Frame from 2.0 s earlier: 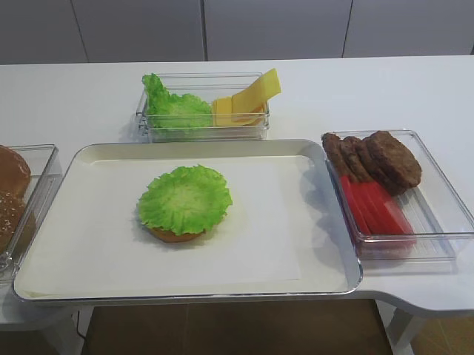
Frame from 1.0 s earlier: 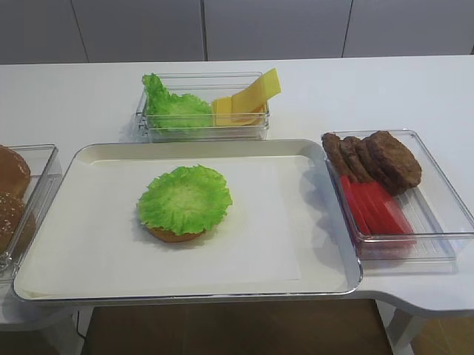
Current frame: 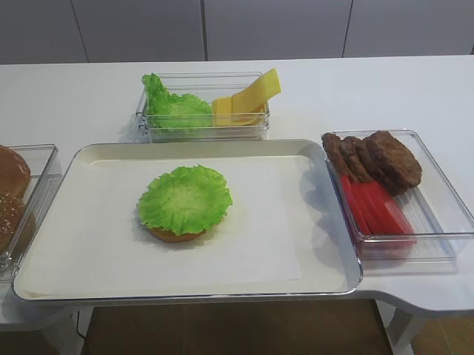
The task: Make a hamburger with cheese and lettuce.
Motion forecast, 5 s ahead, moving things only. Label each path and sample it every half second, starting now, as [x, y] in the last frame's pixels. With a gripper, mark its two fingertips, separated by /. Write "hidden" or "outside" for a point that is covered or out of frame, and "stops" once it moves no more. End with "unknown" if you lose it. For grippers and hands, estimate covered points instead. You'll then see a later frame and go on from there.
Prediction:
red tomato slice: [355, 206] [355, 206] [355, 206] [355, 206] [355, 206] [355, 206] [356, 206] [360, 207] [361, 207] [360, 196] [355, 156]
robot's right gripper: outside outside outside [377, 81]/[411, 81] [328, 155]/[362, 147] [323, 200]/[355, 189] [331, 203]/[357, 194] [338, 201]/[350, 196] [342, 200]/[347, 198] [344, 184]/[348, 183] [349, 140]/[353, 139]

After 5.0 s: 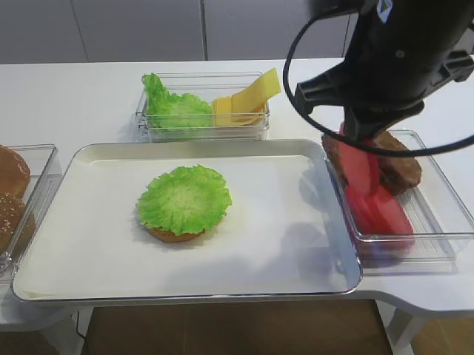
red tomato slice: [358, 160] [316, 110] [246, 130] [203, 151] [198, 172] [197, 175] [198, 175] [198, 175] [199, 175] [194, 180] [180, 198]
robot's right gripper: [349, 145]/[354, 144] [303, 91]/[308, 89] [206, 111]/[210, 109] [183, 146]/[186, 144] [178, 160]/[182, 157] [180, 163]/[183, 160] [181, 156]/[184, 154] [180, 161]/[184, 159] [179, 163]/[183, 160] [168, 174]/[184, 162] [150, 191]/[180, 171]

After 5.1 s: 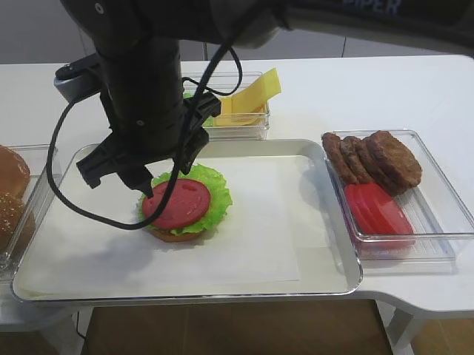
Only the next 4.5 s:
robot's right gripper: [148, 193]/[178, 173] [172, 137]/[203, 123] [306, 70]/[340, 63] [470, 100]/outside outside outside outside outside outside outside

